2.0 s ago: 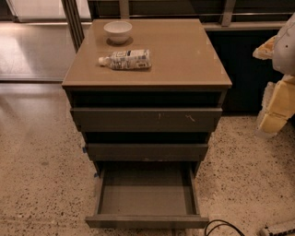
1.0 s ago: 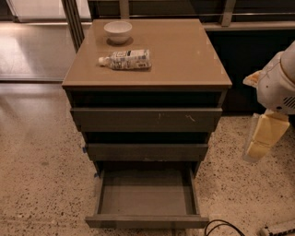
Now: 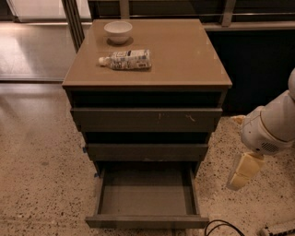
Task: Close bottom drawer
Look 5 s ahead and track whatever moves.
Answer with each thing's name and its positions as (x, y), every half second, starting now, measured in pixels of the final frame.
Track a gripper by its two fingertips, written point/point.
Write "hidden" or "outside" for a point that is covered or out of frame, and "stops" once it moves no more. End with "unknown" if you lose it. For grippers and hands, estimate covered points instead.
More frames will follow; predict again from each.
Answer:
white gripper with yellow fingers: (231, 118)/(231, 188) (226, 124)/(225, 192) (212, 142)/(209, 205) (201, 154)/(198, 214) (196, 169)/(190, 224) (198, 173)/(191, 228) (199, 177)/(191, 233) (195, 183)/(188, 234) (189, 190)/(185, 234) (183, 196)/(181, 234) (180, 201)/(178, 234)

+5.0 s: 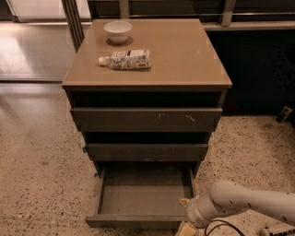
white gripper with yellow fingers: (180, 201)/(178, 234) (175, 215)/(174, 227) (173, 222)/(173, 225) (173, 227)/(173, 230) (173, 232)/(173, 234) (173, 233)/(173, 234) (173, 234)/(173, 234) (174, 234)/(174, 234) (174, 233)/(174, 234) (174, 232)/(174, 234) (175, 229)/(175, 231)

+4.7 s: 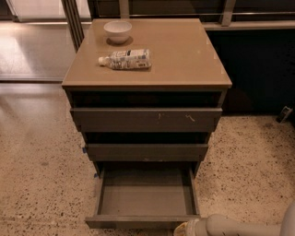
gray drawer: (147, 197) (147, 196) (147, 194) (147, 189) (147, 186) (147, 186) (147, 184) (147, 178) (147, 171) (147, 166) (147, 161)
white gripper with yellow fingers: (174, 232)/(174, 234) (176, 227)/(176, 230) (178, 222)/(178, 225) (181, 215)/(181, 217) (182, 211)/(182, 213) (181, 210)/(181, 213) (179, 209)/(179, 212) (181, 201)/(181, 204) (180, 195)/(180, 198) (178, 191)/(178, 193) (177, 186)/(177, 189)

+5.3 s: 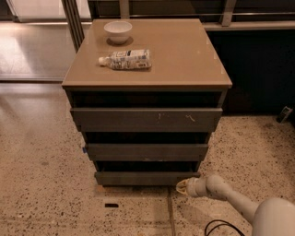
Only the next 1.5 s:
white gripper with yellow fingers: (177, 186)/(177, 189) (176, 183)/(176, 186) (175, 179)/(175, 182) (173, 176)/(173, 179)

